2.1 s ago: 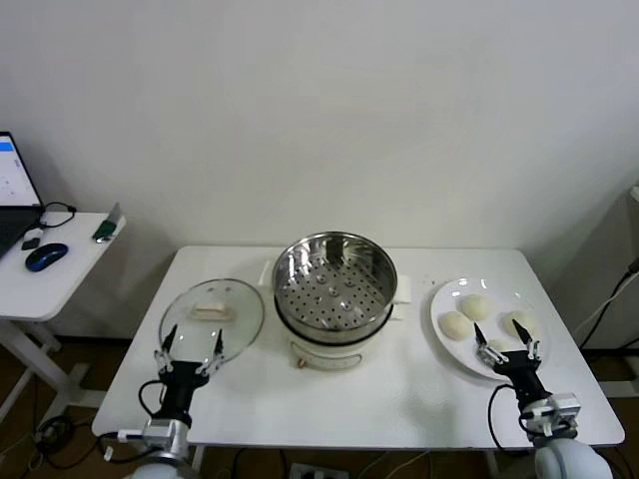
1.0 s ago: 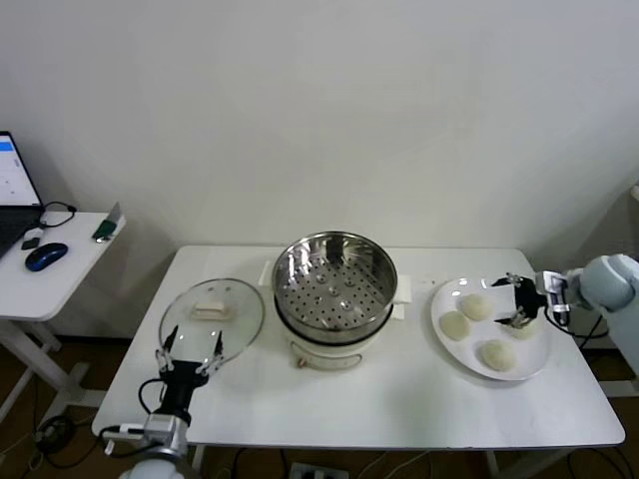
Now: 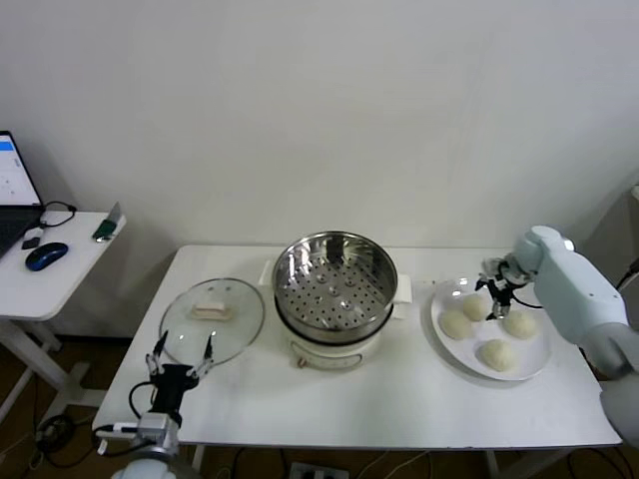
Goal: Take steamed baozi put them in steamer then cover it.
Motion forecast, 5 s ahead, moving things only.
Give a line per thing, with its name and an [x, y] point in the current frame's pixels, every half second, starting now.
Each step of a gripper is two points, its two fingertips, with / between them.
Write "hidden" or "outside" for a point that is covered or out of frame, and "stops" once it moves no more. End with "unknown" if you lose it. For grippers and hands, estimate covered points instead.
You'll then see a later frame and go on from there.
white baozi: [476, 306] [476, 306] [475, 302] [463, 266] [409, 233] [352, 239] [334, 257] [334, 265] stops
robot's left gripper: [165, 330]/[208, 335] [164, 334]/[206, 338] [160, 339]/[203, 343] [161, 342]/[204, 345] [160, 345]/[203, 349] [156, 346]/[199, 350] [153, 349]/[197, 353] [154, 350]/[198, 354] [155, 349]/[198, 353] stops
robot's right gripper: [477, 292]/[486, 322] [473, 295]/[481, 321] [474, 290]/[483, 313] [452, 248]/[469, 269] [379, 220]/[406, 234] [328, 244]/[357, 248] [321, 261]/[350, 261] [320, 262]/[354, 263] [331, 243]/[366, 249] [406, 227]/[434, 252] [462, 277]/[478, 308]

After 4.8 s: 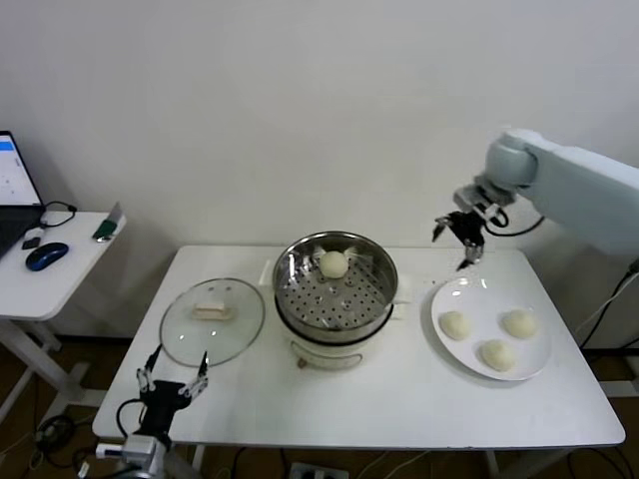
white baozi: [454, 324] [454, 324] [454, 324] [455, 318] [456, 307] [437, 296] [389, 285] [340, 273] [312, 272] [312, 285] [311, 291]
robot's left gripper: [160, 344]/[204, 350] [155, 352]/[200, 358] [154, 356]/[198, 361] [155, 359]/[199, 364] [155, 359]/[199, 365] [163, 354]/[206, 361] [176, 348]/[219, 356] [177, 351]/[221, 359] [175, 349]/[219, 356] stops
robot's right gripper: [450, 255]/[470, 286] [467, 298]/[480, 329] [461, 311]/[471, 340] [456, 314]/[465, 341] [456, 311]/[464, 335] [443, 244]/[449, 268] [371, 205]/[377, 229] [317, 240]/[323, 265] [315, 271]/[322, 295] [313, 276]/[321, 305] [331, 254]/[342, 285]

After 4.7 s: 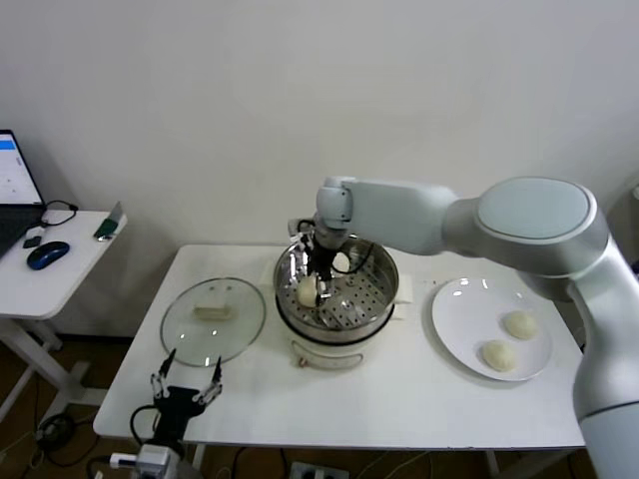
white baozi: [497, 354] [497, 354] [497, 354] [497, 354] [497, 354] [497, 354] [495, 340] [472, 294] [419, 262] [361, 290] [346, 304]
robot's left gripper: [174, 348]/[218, 355] [172, 344]/[216, 351] [162, 344]/[207, 350] [160, 347]/[206, 353] [159, 352]/[204, 358] [164, 354]/[208, 361] [165, 356]/[210, 363] [168, 356]/[213, 364] stops
robot's right gripper: [314, 272]/[322, 302] [358, 247]/[371, 277] [450, 269]/[465, 302] [496, 318]/[512, 352] [500, 339]/[518, 373] [493, 340]/[510, 372] [495, 337]/[510, 364] [462, 275]/[488, 295] [390, 246]/[422, 253] [338, 291]/[371, 289] [329, 315]/[364, 311]

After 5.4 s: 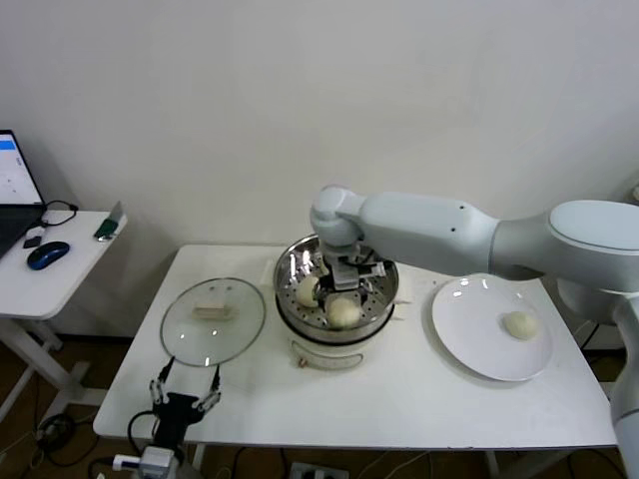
white baozi: [519, 324] [519, 324] [519, 324] [519, 324] [519, 324] [519, 324] [519, 324] [500, 298] [448, 241] [398, 237] [369, 264]
robot's left gripper: [173, 355]/[216, 364] [176, 354]/[219, 363] [176, 354]/[219, 362] [170, 354]/[214, 362] [171, 357]/[214, 365] [170, 360]/[213, 368] [170, 361]/[213, 369] [173, 360]/[216, 368] [189, 358]/[232, 368] [204, 354]/[247, 366] [204, 350]/[247, 363]
robot's right gripper: [327, 306]/[365, 303] [368, 250]/[402, 268] [470, 259]/[492, 289] [515, 292]/[533, 324] [523, 308]/[536, 339] [519, 311]/[531, 342] [521, 315]/[531, 340] [514, 295]/[522, 319] [453, 227]/[457, 251] [391, 223]/[396, 247] [366, 257]/[372, 281]

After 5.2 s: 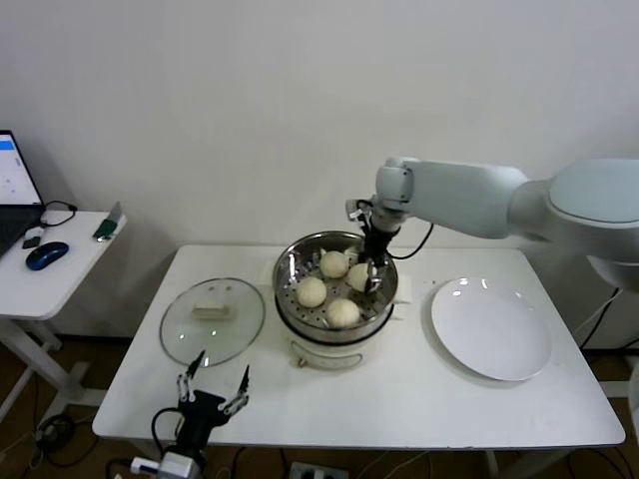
robot's left gripper: [203, 350]/[246, 363] [204, 349]/[246, 362] [201, 347]/[244, 361] [192, 339]/[236, 352] [182, 329]/[226, 342] [169, 323]/[209, 341] [189, 319]/[207, 344] [202, 302]/[208, 325] [203, 290]/[205, 313] [207, 282]/[209, 305] [210, 277]/[212, 299]
robot's right gripper: [364, 268]/[369, 292] [362, 271]/[369, 299] [365, 252]/[371, 281] [386, 226]/[384, 257] [419, 213]/[401, 242] [450, 220]/[422, 240] [492, 266]/[458, 274] [524, 306]/[487, 308] [532, 319]/[494, 319] [528, 317]/[490, 319] [522, 316]/[485, 319]

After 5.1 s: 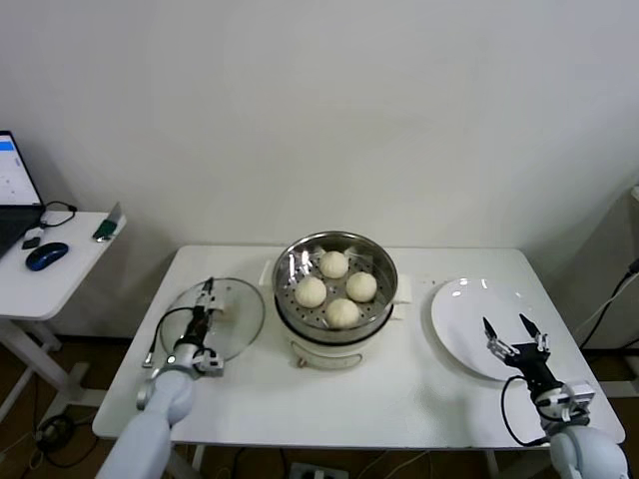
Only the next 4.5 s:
glass lid with white handle: [213, 321] [203, 318] [192, 311] [176, 287] [193, 271] [261, 266] [318, 265] [337, 274] [335, 279] [334, 281]
robot's left gripper: [211, 278]/[213, 298] [211, 284]/[212, 291] [194, 283]/[194, 285] [169, 257]/[169, 259] [183, 233]/[184, 236] [255, 228]/[256, 230] [315, 224]/[315, 227] [339, 234]/[339, 237] [339, 239]/[339, 241] [336, 242]/[336, 245]
robot's right gripper: [521, 316]/[484, 319] [518, 314]/[481, 317] [515, 309]/[479, 312] [509, 299]/[473, 304] [500, 290]/[467, 297] stops

